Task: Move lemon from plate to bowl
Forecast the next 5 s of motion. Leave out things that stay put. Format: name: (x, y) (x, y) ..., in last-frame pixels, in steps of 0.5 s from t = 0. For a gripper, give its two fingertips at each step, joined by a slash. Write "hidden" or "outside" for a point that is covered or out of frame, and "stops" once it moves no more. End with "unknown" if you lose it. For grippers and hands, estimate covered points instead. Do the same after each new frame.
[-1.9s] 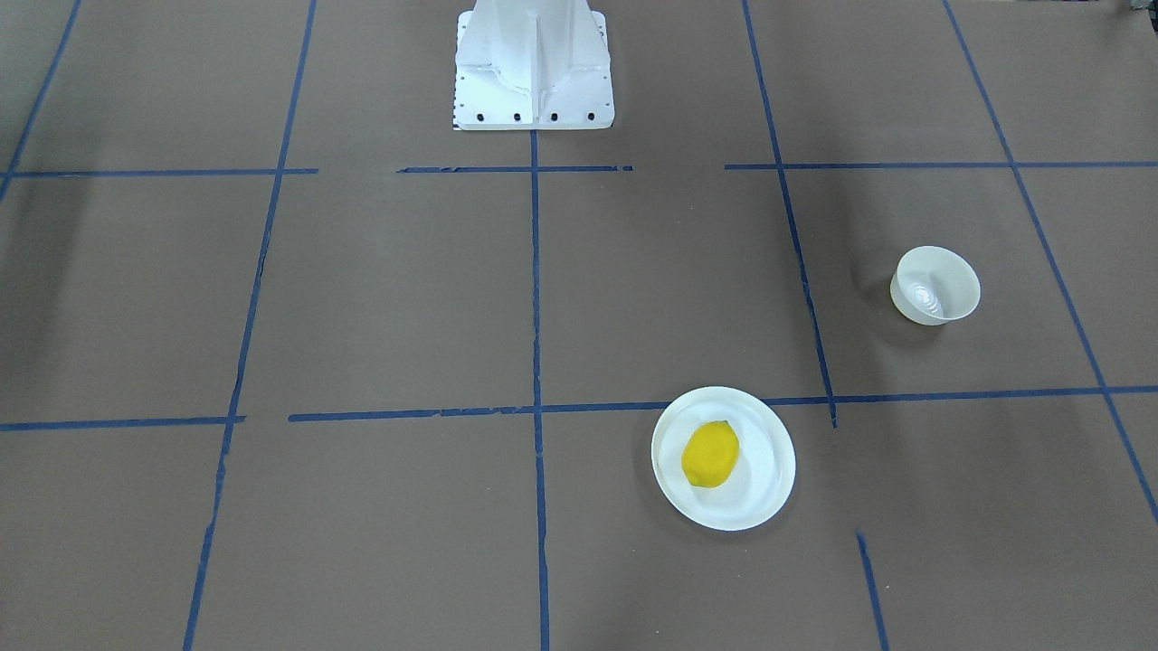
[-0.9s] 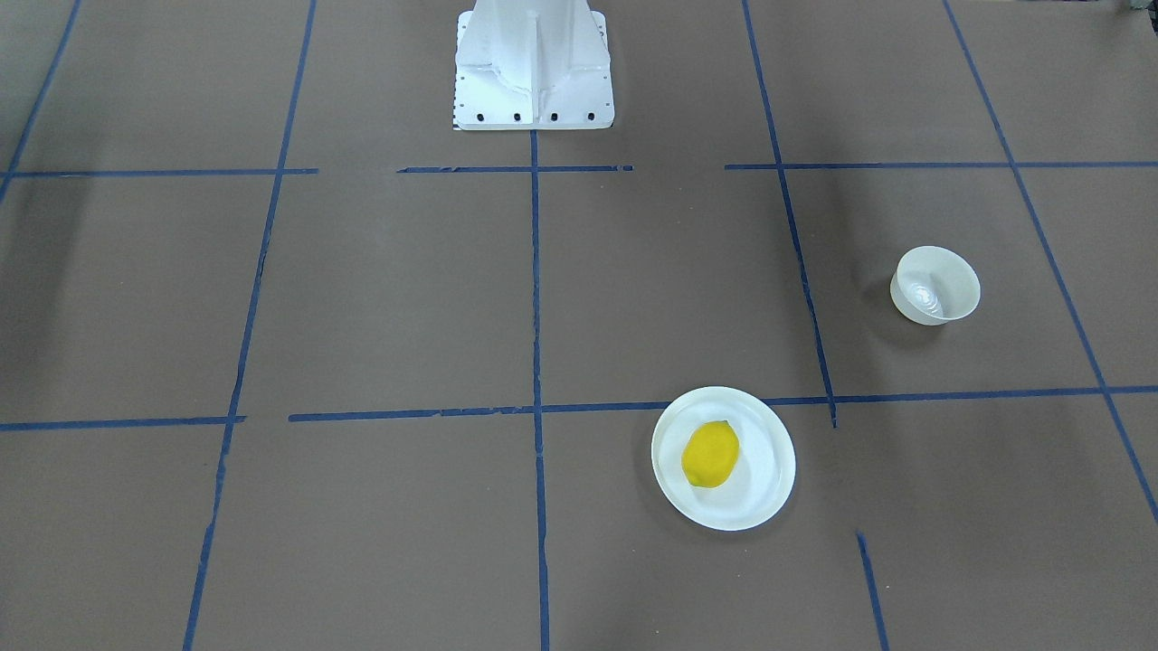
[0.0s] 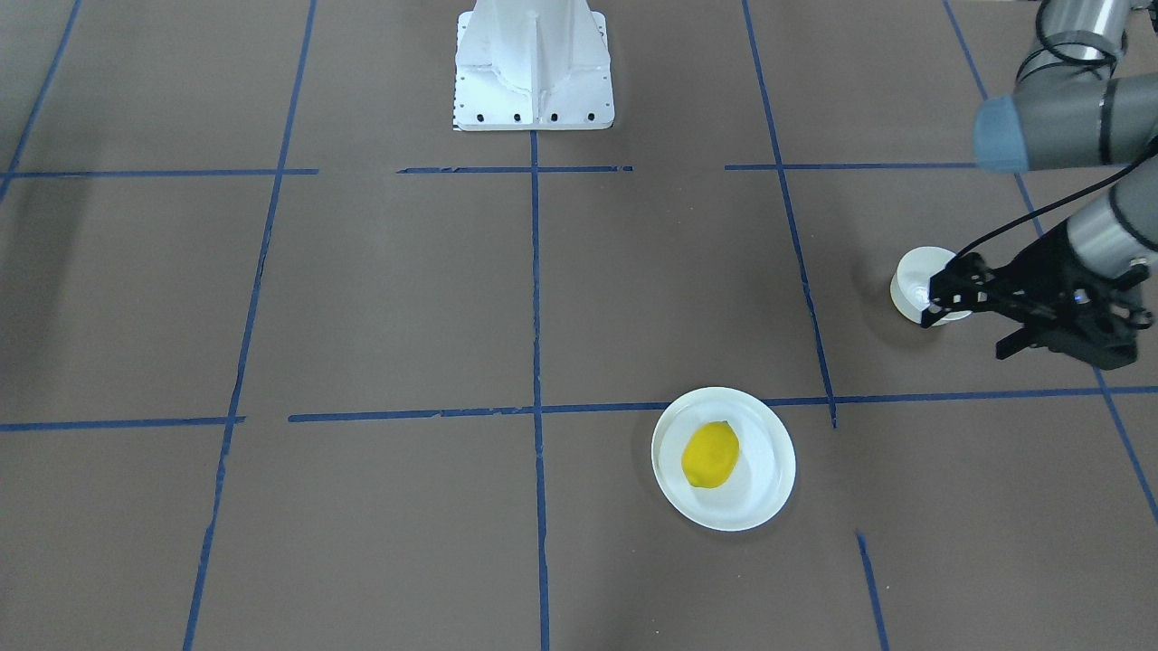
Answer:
yellow lemon: (711, 454) (711, 454) (711, 454) (711, 454) (711, 454) (711, 454) (711, 456) (712, 456) (739, 426) (766, 395) (863, 305)
black robot gripper: (1001, 353)/(1064, 363) (832, 407)/(893, 431) (773, 423)/(833, 448) (722, 437)/(781, 462) (684, 448)/(741, 473) (684, 451)/(740, 476) (686, 453)/(737, 476) (689, 455)/(736, 474) (716, 422)/(763, 440) (743, 388)/(791, 405) (839, 298)/(892, 310)

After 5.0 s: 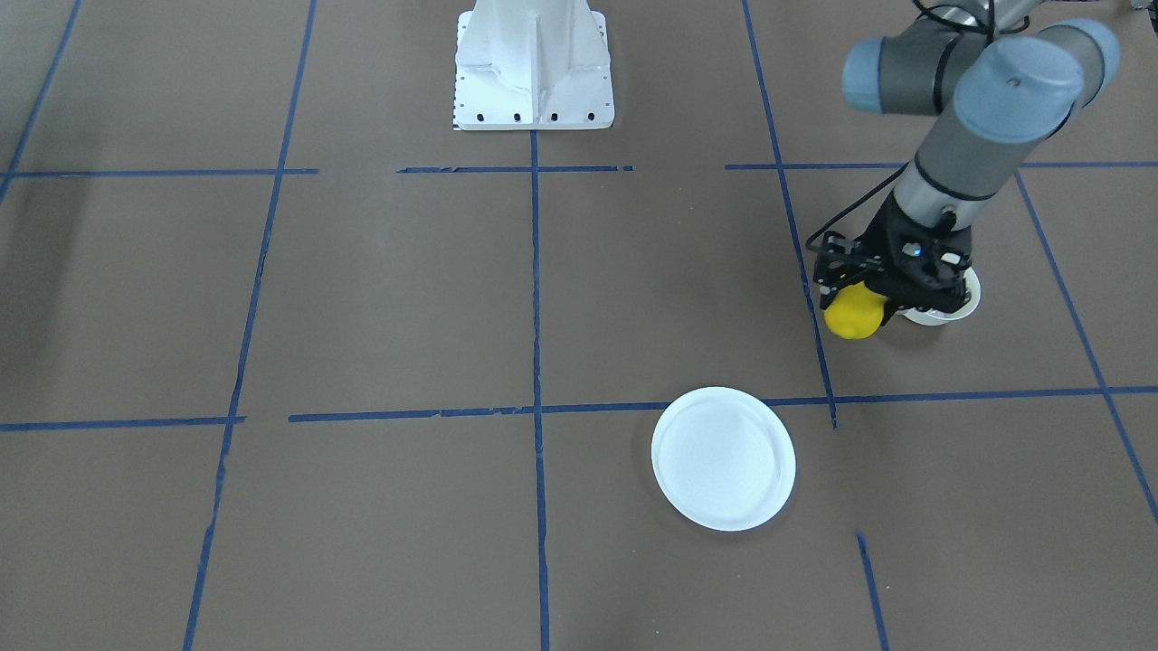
yellow lemon: (856, 309) (932, 262) (940, 267) (943, 276) stops
black robot gripper: (832, 302)/(885, 315) (908, 258)/(959, 267) (917, 263)/(966, 272) (919, 272)/(968, 281) (919, 280)/(967, 289) (919, 284)/(966, 293) outside outside outside outside outside

